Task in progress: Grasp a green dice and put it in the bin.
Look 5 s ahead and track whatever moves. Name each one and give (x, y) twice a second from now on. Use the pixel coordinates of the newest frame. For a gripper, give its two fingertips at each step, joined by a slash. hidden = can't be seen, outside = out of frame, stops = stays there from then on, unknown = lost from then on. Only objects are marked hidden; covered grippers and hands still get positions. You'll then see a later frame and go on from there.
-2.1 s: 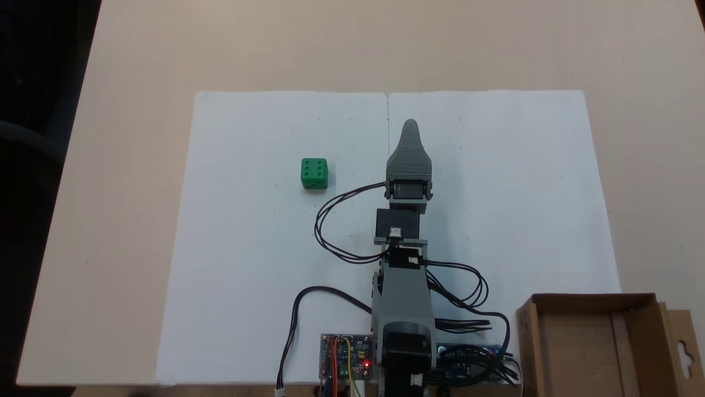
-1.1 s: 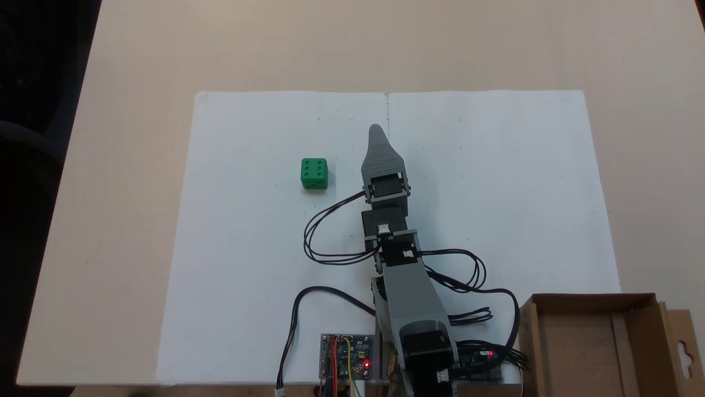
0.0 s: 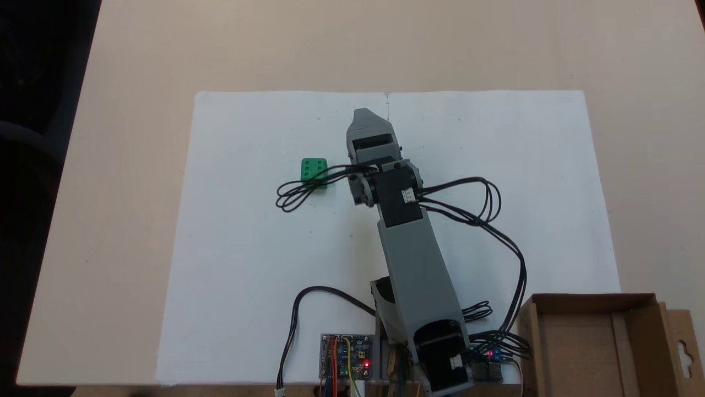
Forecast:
gripper: (359, 118)/(363, 160) (353, 163)/(354, 200) (340, 145)/(338, 180) (330, 136)/(323, 170) (321, 146)/(314, 179) (323, 151)/(313, 182) (320, 158)/(310, 189) (319, 164)/(310, 194) stops

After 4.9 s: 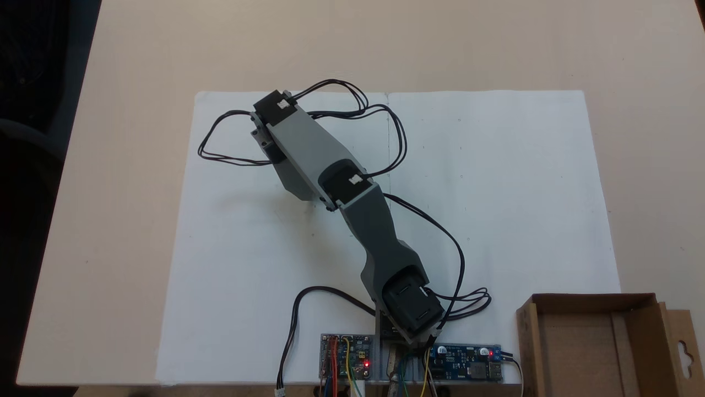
gripper: (320, 165)/(311, 194) (324, 162)/(315, 192) (323, 163)/(315, 192) (322, 168)/(316, 192) (319, 170)/(314, 190) (319, 172)/(314, 191) (323, 169)/(317, 189) (323, 175)/(318, 189) (361, 140)/(353, 155) (459, 110)/(447, 126) (554, 150)/(536, 164)

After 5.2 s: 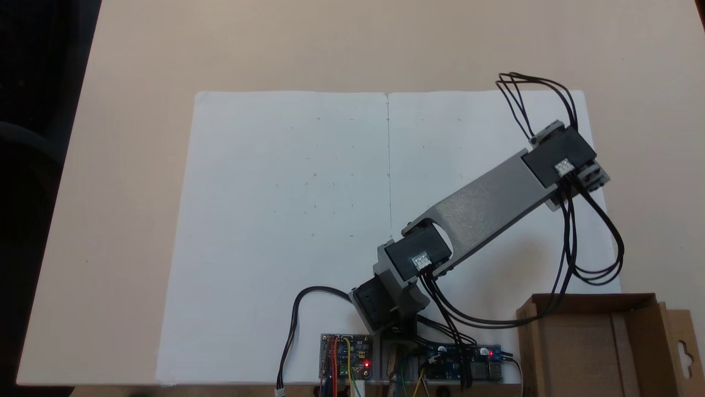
gripper: (580, 174)/(559, 186) (626, 256)/(601, 263) (631, 335)/(606, 338) (648, 340)/(600, 344) (685, 309)/(632, 317) (665, 64)/(620, 98) (486, 11)/(464, 53) (424, 55)/(410, 95) (418, 126)/(405, 160) (410, 132)/(398, 160) (407, 129)/(396, 149)

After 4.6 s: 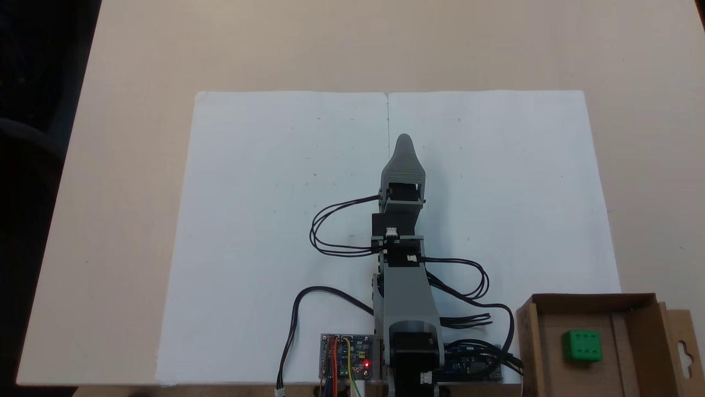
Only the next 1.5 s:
gripper: (406, 137)/(394, 164) (407, 129)/(397, 148) stops

